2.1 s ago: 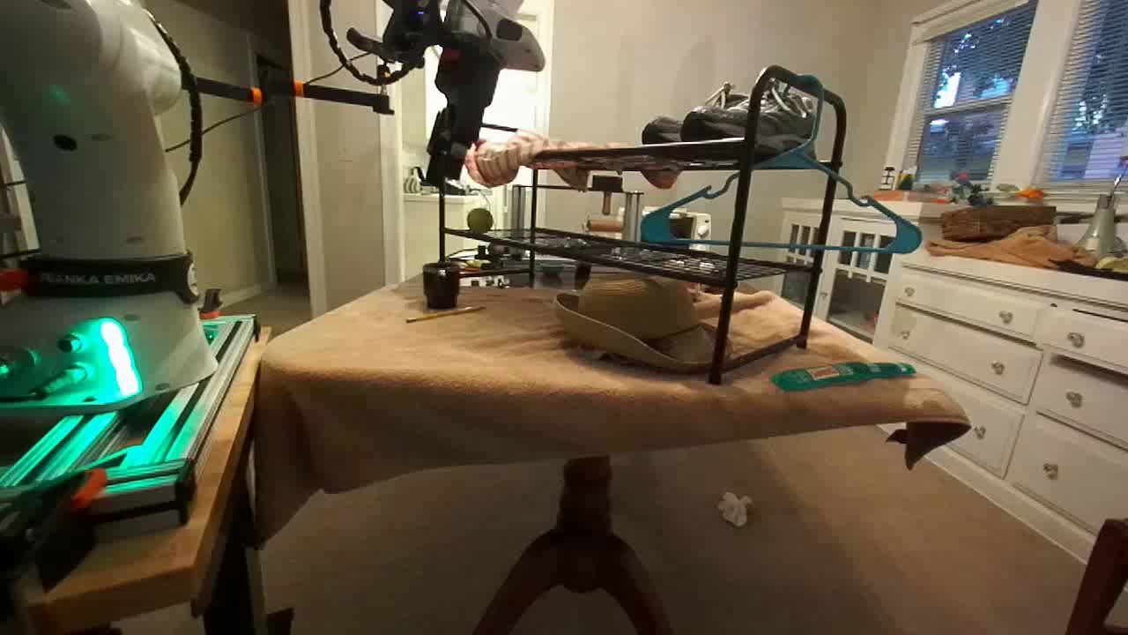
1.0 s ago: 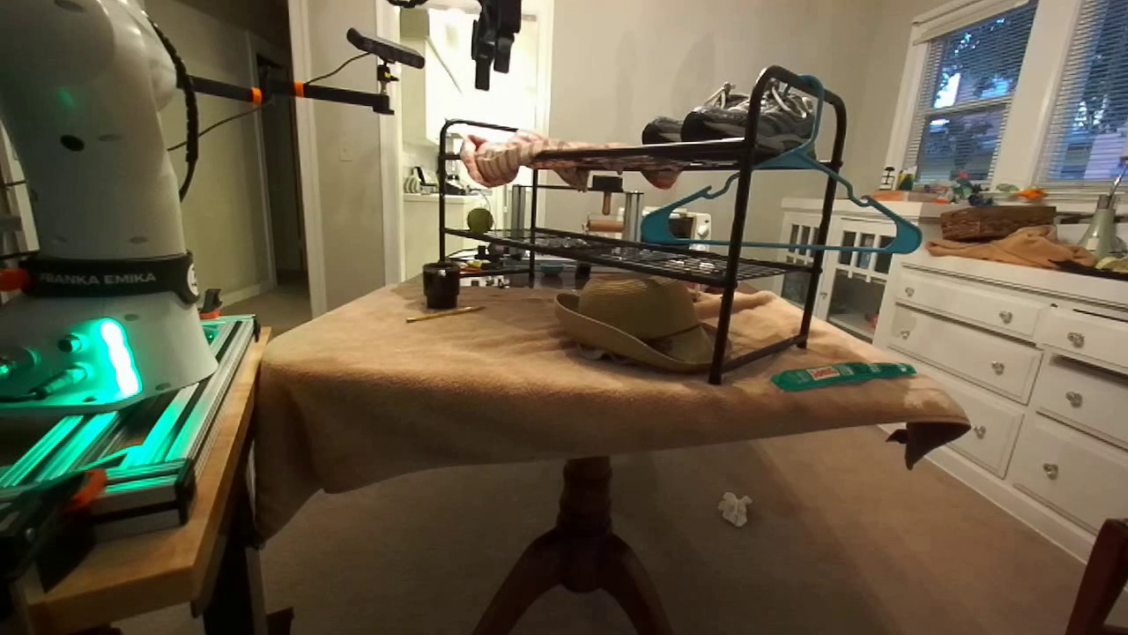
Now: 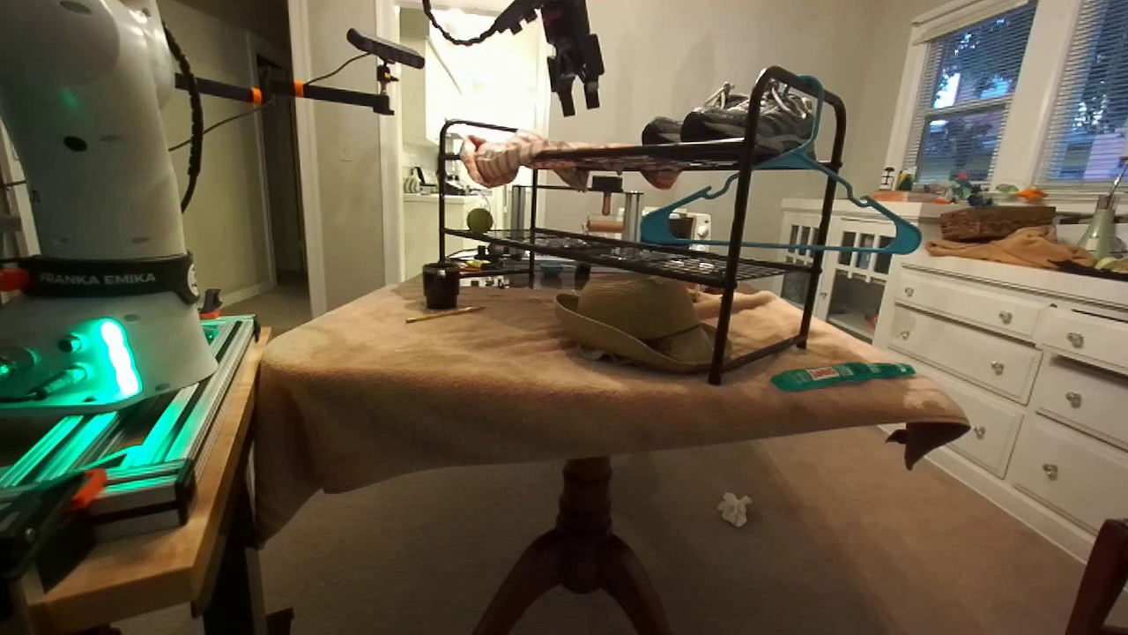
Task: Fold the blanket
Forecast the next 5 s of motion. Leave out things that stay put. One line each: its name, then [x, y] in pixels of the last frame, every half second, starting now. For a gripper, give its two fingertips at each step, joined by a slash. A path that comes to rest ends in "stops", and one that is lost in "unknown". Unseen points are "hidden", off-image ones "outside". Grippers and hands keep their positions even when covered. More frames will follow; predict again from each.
gripper: [594, 109]/[571, 117] [611, 110]/[588, 117] [627, 135]/[603, 139] [637, 150]/[613, 151] [642, 160]/[624, 158] [626, 150]/[623, 149] [616, 134]/[615, 133] [638, 135]/[624, 137] [642, 143]/[616, 146] [642, 152]/[616, 154] [641, 161]/[622, 161]

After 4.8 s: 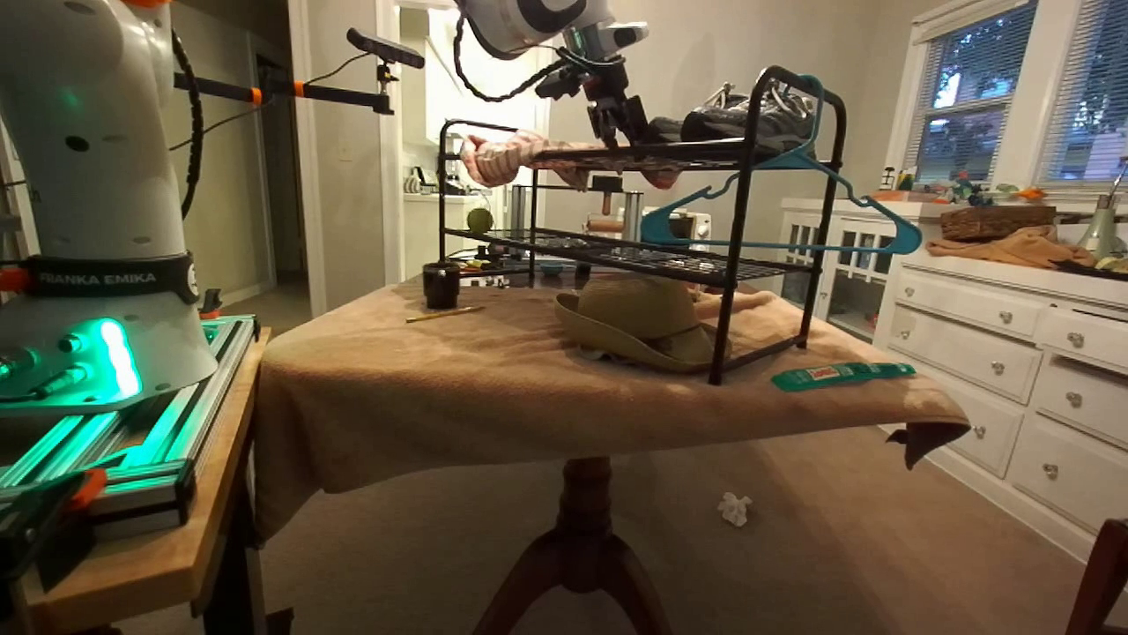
pink striped blanket: [557, 157] [557, 157] [557, 157] [557, 157] [553, 147] [548, 135] [544, 123] [535, 124] [526, 128] [522, 132] [520, 135]
gripper: [641, 160]/[617, 160] [637, 158]/[624, 157] [627, 155]/[618, 153] [626, 158]/[619, 157] [624, 153]/[623, 152] [594, 80]/[593, 81] [535, 45]/[534, 44] [498, 56]/[496, 56] [470, 71]/[469, 71] [464, 108]/[462, 108] [472, 143]/[470, 143]

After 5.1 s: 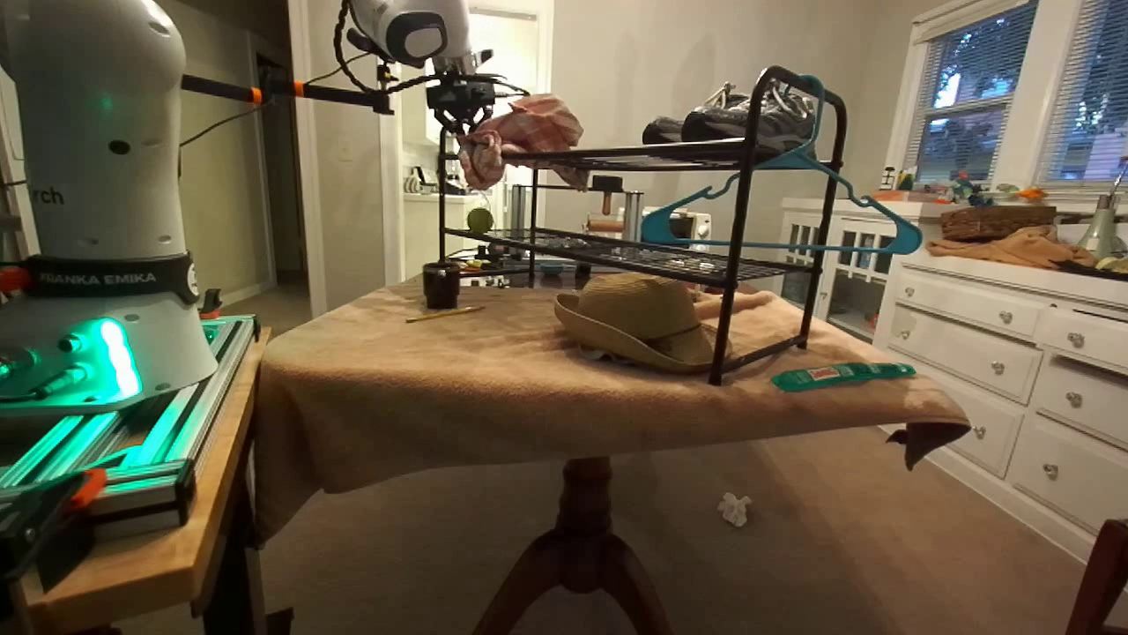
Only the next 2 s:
gripper: [473, 145]/[467, 146] [490, 103]/[462, 108] [526, 67]/[489, 82] [551, 16]/[510, 37] outside/[492, 5]

